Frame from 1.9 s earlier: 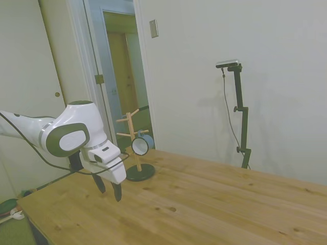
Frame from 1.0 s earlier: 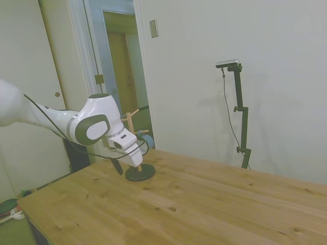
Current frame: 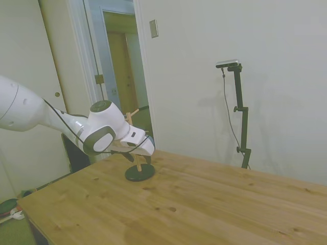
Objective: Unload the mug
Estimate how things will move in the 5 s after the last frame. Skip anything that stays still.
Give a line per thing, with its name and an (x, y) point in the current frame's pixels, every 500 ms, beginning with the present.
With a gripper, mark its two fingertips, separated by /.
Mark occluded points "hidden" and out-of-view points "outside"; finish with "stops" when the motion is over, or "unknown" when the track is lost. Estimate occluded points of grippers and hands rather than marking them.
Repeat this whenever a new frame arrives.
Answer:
blue enamel mug: (143, 144) (143, 144) (143, 144) (143, 144) (143, 144) (142, 144) (143, 144) (142, 143) (142, 141) (141, 138) (144, 135)
gripper: (150, 163)/(134, 161) (148, 157)/(132, 156) (148, 150)/(132, 150) (153, 145)/(137, 145) (159, 142)/(143, 143) (158, 142)/(142, 142) (155, 142)/(143, 143) (151, 142)/(146, 142) (148, 142)/(148, 142) (148, 137)/(148, 137) (152, 135)/(152, 135)

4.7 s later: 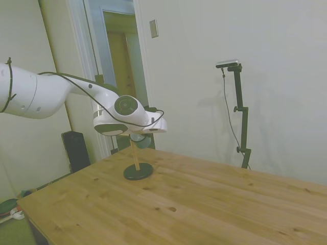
blue enamel mug: (141, 137) (147, 133) (152, 132) (151, 134) (134, 146) (130, 157) (129, 161) (129, 165) (125, 182) (133, 192) (139, 194)
gripper: (149, 136)/(149, 136) (155, 133)/(155, 133) (162, 128)/(162, 128) (158, 134)/(158, 134) (142, 146)/(142, 146) (140, 156)/(140, 156) (140, 162)/(140, 162) (141, 170)/(141, 170) (136, 184)/(136, 184) (144, 194)/(144, 194) (150, 197)/(150, 197)

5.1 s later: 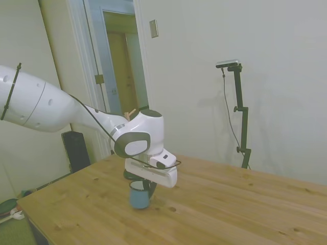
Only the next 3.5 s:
blue enamel mug: (140, 194) (143, 195) (146, 195) (148, 195) (148, 195) (148, 195) (147, 195) (145, 195)
gripper: (152, 195)/(152, 195) (159, 201)/(159, 201) (159, 202)/(159, 202) (163, 203)/(153, 200) (165, 204)/(149, 199) (165, 205)/(147, 199) (160, 192)/(141, 188) (149, 189)/(129, 186)

